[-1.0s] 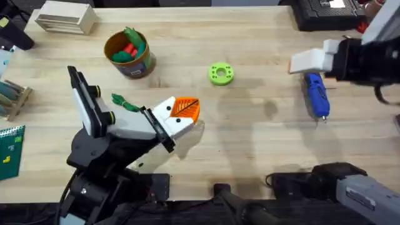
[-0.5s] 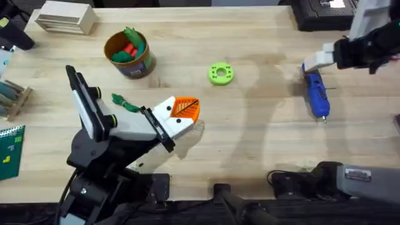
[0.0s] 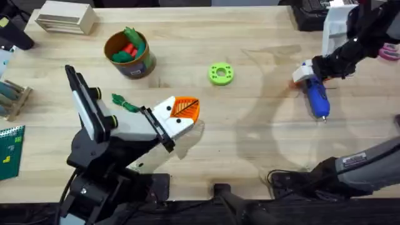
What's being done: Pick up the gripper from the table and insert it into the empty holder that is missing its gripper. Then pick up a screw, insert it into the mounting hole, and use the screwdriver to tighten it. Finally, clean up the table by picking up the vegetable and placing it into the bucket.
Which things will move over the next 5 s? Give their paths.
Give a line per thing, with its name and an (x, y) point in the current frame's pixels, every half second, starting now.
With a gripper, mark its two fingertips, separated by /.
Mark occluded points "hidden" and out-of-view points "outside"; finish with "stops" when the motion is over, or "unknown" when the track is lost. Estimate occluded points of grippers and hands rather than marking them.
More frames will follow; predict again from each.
blue electric screwdriver: (316, 91) (325, 80) (330, 66) (246, 32) (198, 33) (165, 45) (157, 42) (156, 35) (154, 28) (181, 30) hidden
right gripper: (292, 86)/(326, 81) (311, 68)/(331, 66) (322, 52)/(339, 51) (236, 11)/(253, 10) (184, 14)/(201, 5) (146, 29)/(164, 11) (137, 24)/(155, 9) (136, 14)/(154, 5) (134, 4)/(152, 1) (163, 14)/(180, 0) (230, 43)/(243, 26)

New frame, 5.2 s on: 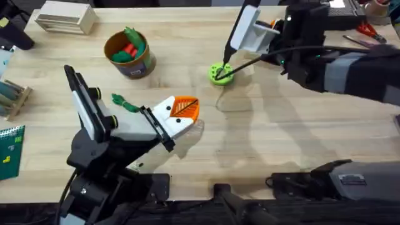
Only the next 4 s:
green toy vegetable: (126, 104) (126, 104) (126, 104) (126, 104) (126, 104) (126, 104) (126, 109) (127, 73) (127, 51)
left gripper: (198, 98)/(199, 101) (198, 98)/(199, 101) (189, 89)/(206, 107) (170, 84)/(167, 108) (148, 86)/(95, 103) (136, 89)/(110, 114) (131, 106)/(124, 112) (130, 70)/(123, 77) (130, 49)/(123, 55)
right gripper: (266, 58)/(276, 44) (261, 70)/(272, 56) (237, 62)/(268, 40) (225, 51)/(260, 36) stops

